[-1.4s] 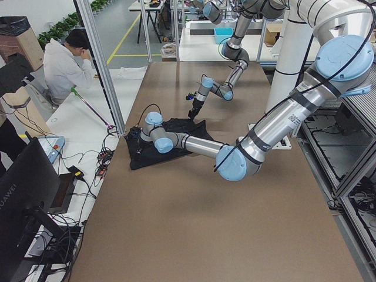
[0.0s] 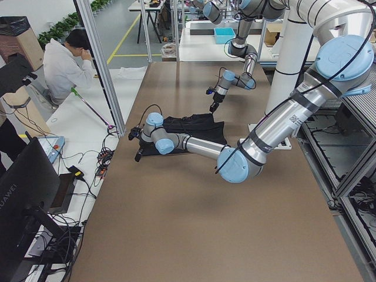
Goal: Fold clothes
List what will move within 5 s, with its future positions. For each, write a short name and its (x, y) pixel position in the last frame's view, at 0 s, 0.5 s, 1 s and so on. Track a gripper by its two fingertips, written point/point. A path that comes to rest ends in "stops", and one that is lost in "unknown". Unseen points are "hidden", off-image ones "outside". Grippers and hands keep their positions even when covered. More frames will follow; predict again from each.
right gripper: (210, 113)/(212, 114) (208, 116)/(210, 118) (205, 120)/(207, 121) (202, 123)/(204, 124) (198, 125)/(201, 126) (194, 125)/(197, 126) (190, 122)/(193, 122) (191, 119)/(194, 119) (193, 116)/(196, 117) (204, 118)/(207, 119) (215, 122)/(219, 123)

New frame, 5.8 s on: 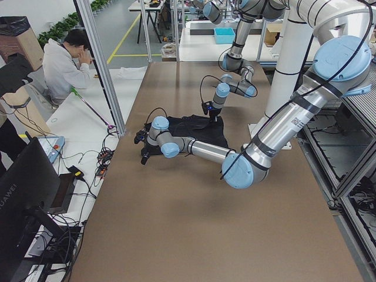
right gripper: (211, 122)/(216, 122) (212, 116)/(216, 117) (210, 114)/(213, 115) (206, 113)/(210, 114) (185, 114)/(188, 115) (173, 115)/(176, 116) (166, 114)/(169, 114) (162, 112)/(165, 112) (174, 117)/(177, 117) (194, 121)/(198, 121) (201, 122)/(205, 121)

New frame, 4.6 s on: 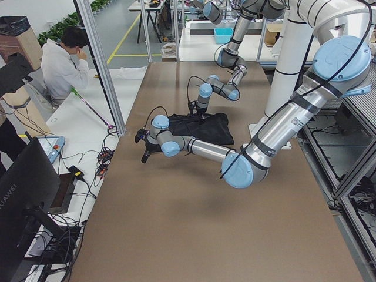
right gripper: (200, 123)/(204, 122) (201, 121)/(205, 121) (202, 120)/(207, 119) (204, 119)/(208, 118) (204, 117)/(207, 117) (203, 116)/(206, 116) (205, 113)/(208, 113) (203, 113)/(206, 112) (198, 114)/(201, 114) (193, 116)/(197, 115) (189, 114)/(193, 114)

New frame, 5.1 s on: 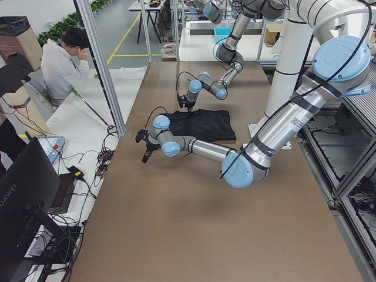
left gripper: (142, 162)/(145, 164) (142, 162)/(145, 164) (142, 162)/(145, 164) (142, 162)/(145, 164) (142, 162)/(145, 164) (142, 162)/(145, 164) (143, 163)/(146, 164) (145, 162)/(148, 164) (166, 157)/(169, 159) (187, 152)/(191, 154) (200, 148)/(204, 150)
right gripper: (189, 113)/(192, 113) (185, 111)/(188, 111) (181, 110)/(185, 109) (180, 112)/(184, 112) (179, 115)/(183, 114) (177, 116)/(181, 116) (175, 114)/(178, 114) (169, 113)/(172, 113) (168, 112)/(170, 112) stops

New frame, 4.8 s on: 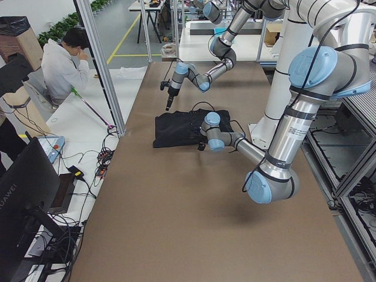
left gripper: (198, 149)/(202, 151) (203, 147)/(206, 148) (207, 144)/(210, 146) (208, 145)/(210, 146) (207, 146)/(210, 148) (207, 148)/(209, 149) (206, 150)/(209, 151) (208, 151)/(211, 153) (213, 152)/(217, 154) (223, 153)/(227, 155) (233, 153)/(237, 156)
right gripper: (166, 110)/(168, 111) (166, 111)/(169, 112) (167, 112)/(169, 113) (167, 113)/(170, 113) (168, 113)/(170, 114) (169, 115)/(172, 115) (171, 116)/(173, 116) (173, 117)/(175, 117) stops

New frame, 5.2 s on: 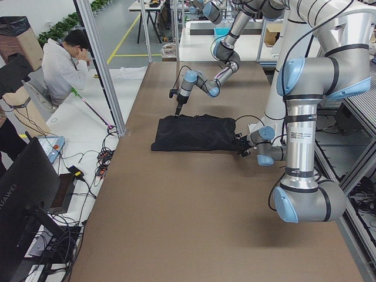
left gripper: (237, 153)/(242, 157) (237, 151)/(241, 154) (236, 150)/(240, 152) (236, 149)/(240, 152) (236, 149)/(240, 152) (235, 149)/(239, 152) (235, 149)/(239, 152) (235, 149)/(239, 152) (235, 149)/(238, 151) (234, 148)/(237, 150) (233, 137)/(235, 139)
right gripper: (175, 117)/(177, 118) (176, 117)/(178, 117) (177, 116)/(180, 117) (190, 115)/(192, 116) (200, 115)/(203, 116) (209, 116)/(212, 117) (218, 116)/(220, 118) (223, 117)/(226, 119) (224, 117)/(226, 118) (224, 117)/(226, 118) (225, 111)/(226, 112)

